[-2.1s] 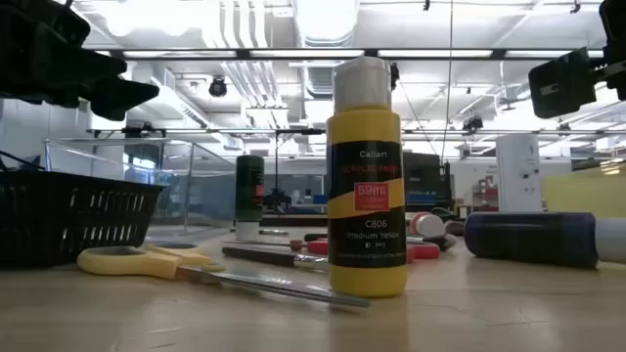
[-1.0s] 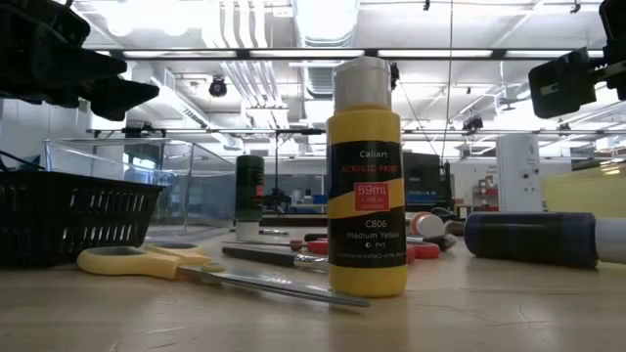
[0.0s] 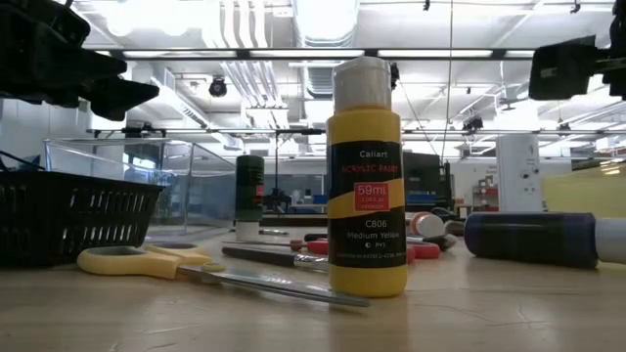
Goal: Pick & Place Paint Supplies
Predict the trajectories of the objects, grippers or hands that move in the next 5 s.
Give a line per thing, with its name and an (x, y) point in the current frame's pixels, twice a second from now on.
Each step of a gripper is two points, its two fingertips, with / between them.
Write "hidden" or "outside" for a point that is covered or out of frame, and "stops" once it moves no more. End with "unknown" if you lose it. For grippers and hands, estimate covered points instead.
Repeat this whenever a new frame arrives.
robot's left gripper: (157, 91)/(124, 69) (157, 91)/(124, 69) (157, 91)/(124, 69) (157, 92)/(129, 43) (160, 93)/(139, 47) (162, 97)/(147, 57) (162, 88)/(147, 51) outside outside (236, 8)/outside (230, 11)/outside
robot's right gripper: outside/(571, 51) (566, 76)/(515, 78) outside/(558, 26) outside outside outside outside outside/(495, 20) outside/(453, 24) (422, 96)/(434, 94) (437, 182)/(453, 184)

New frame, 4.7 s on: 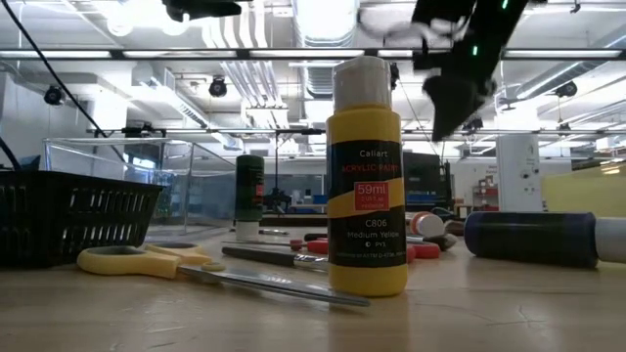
large fluffy round brush: (462, 229) (462, 229) (462, 229) (460, 223) (454, 193) (395, 109) (332, 55) (309, 63) (307, 62) (311, 59) (302, 70)
robot's left gripper: (240, 7)/outside (228, 11)/outside (229, 13)/outside (228, 14)/outside (228, 19)/(239, 3) (251, 15)/(261, 0) (279, 22)/(295, 8) (281, 24)/(292, 12) (282, 34)/(287, 29) (287, 31)/(287, 31) (286, 34)/(286, 34)
robot's right gripper: (435, 148)/(446, 143) (444, 196)/(462, 198) (452, 232)/(470, 229) (462, 235)/(471, 233) (435, 189)/(436, 189) (373, 47)/(374, 47) (323, 37)/(324, 38) (296, 35)/(296, 35) (294, 26)/(294, 26) (291, 20)/(291, 21) (290, 18)/(293, 22)

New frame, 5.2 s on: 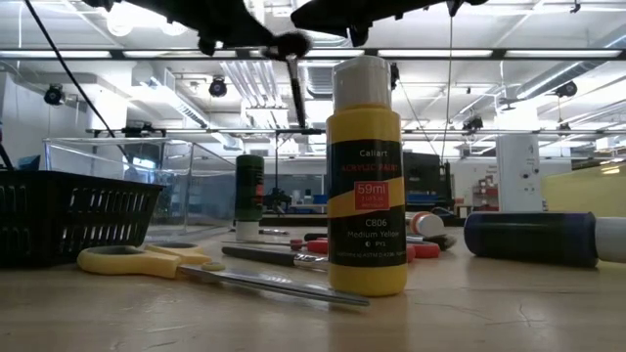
large fluffy round brush: (294, 78) (229, 106) (189, 143) (197, 196) (201, 207) stops
robot's left gripper: (275, 42)/(275, 42) (223, 65)/(223, 65) (194, 99)/(194, 99) (187, 115)/(188, 112) (229, 60)/(232, 52) (236, 41)/(240, 31) stops
robot's right gripper: (291, 18)/(293, 23) (324, 13)/(327, 18) (372, 25)/(374, 30) (391, 30)/(393, 36) (413, 55)/(411, 63) (437, 145)/(436, 152) (437, 214)/(438, 215) (452, 242)/(452, 241) (444, 243)/(443, 243) (426, 223)/(426, 224) (433, 258)/(432, 258)

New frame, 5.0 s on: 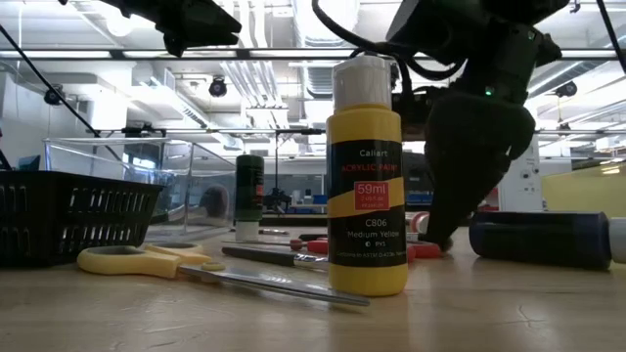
thick black-handled brush: (376, 241) (378, 192) (356, 97) (316, 27) (301, 12) (280, 11) (281, 12) (282, 12) (279, 11) (250, 45) (195, 103)
robot's left gripper: (237, 40)/(241, 29) (237, 41)/(240, 30) (250, 27)/(249, 12) (270, 21)/(270, 8) outside outside outside outside outside (255, 24)/(255, 20) (205, 95)/(206, 93)
robot's right gripper: (433, 258)/(432, 258) (432, 248)/(432, 248) (371, 104)/(371, 104) (337, 41)/(337, 41) (314, 45)/(314, 45) (304, 36)/(304, 36) (306, 38)/(307, 39) (306, 38)/(306, 38) (305, 36)/(307, 38) (315, 32)/(329, 40) (353, 31)/(367, 44)

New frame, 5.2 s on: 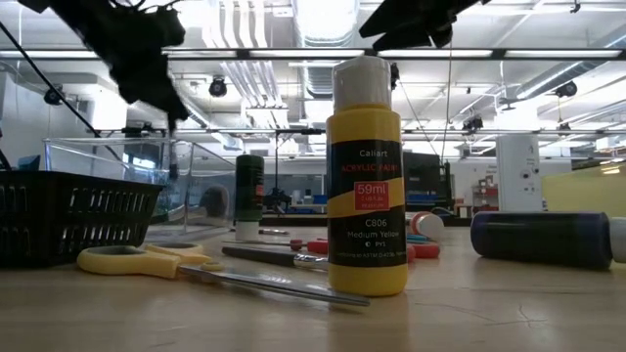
thick black-handled brush: (171, 127) (171, 171) (183, 203) (168, 228) stops
thin paintbrush: (266, 232) (266, 232) (266, 232) (266, 232) (266, 232) (266, 232) (266, 232) (265, 231) (271, 190) (281, 123) (280, 68)
robot's left gripper: (184, 119)/(185, 118) (174, 154)/(174, 152) (195, 136)/(195, 135) (210, 75)/(219, 71) (211, 73)/(221, 67) (211, 73)/(220, 68) (212, 73)/(221, 67) (212, 72)/(221, 67) (212, 72)/(221, 67) (219, 62)/(228, 54) (229, 47)/(237, 29)
robot's right gripper: (359, 35)/(372, 49) (360, 37)/(372, 50) (369, 67)/(381, 78) (356, 127)/(368, 135) (320, 188)/(326, 190) (291, 220)/(298, 220) (280, 234)/(288, 234) (288, 251)/(290, 251) (307, 221)/(307, 221) (325, 127)/(325, 127) (312, 69)/(312, 69)

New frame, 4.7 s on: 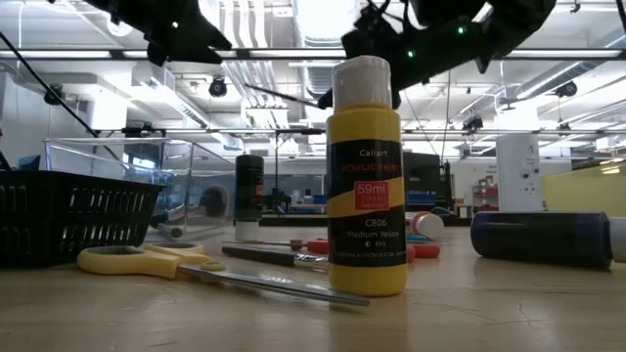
thin paintbrush: (285, 96) (277, 50) (268, 16) (247, 15) (237, 21) (215, 31) (178, 74) (171, 146) (185, 199) (174, 225) (174, 225)
robot's left gripper: (222, 59)/(231, 46) (234, 38)/(241, 17) (238, 26)/(245, 0) (240, 15)/outside (242, 7)/(242, 6) (239, 20)/(239, 18) (188, 97)/(188, 96) (177, 142)/(176, 138) (185, 137)/(184, 131) (236, 64)/(235, 54) (247, 8)/outside
robot's right gripper: (318, 101)/(318, 101) (309, 55)/(309, 55) (298, 26)/(298, 26) (268, 35)/(269, 35) (269, 33)/(269, 33) (270, 29)/(270, 29) (314, 33)/(314, 33) (353, 46)/(353, 46) (362, 48)/(362, 49) (386, 116)/(386, 116) (368, 152)/(380, 156)

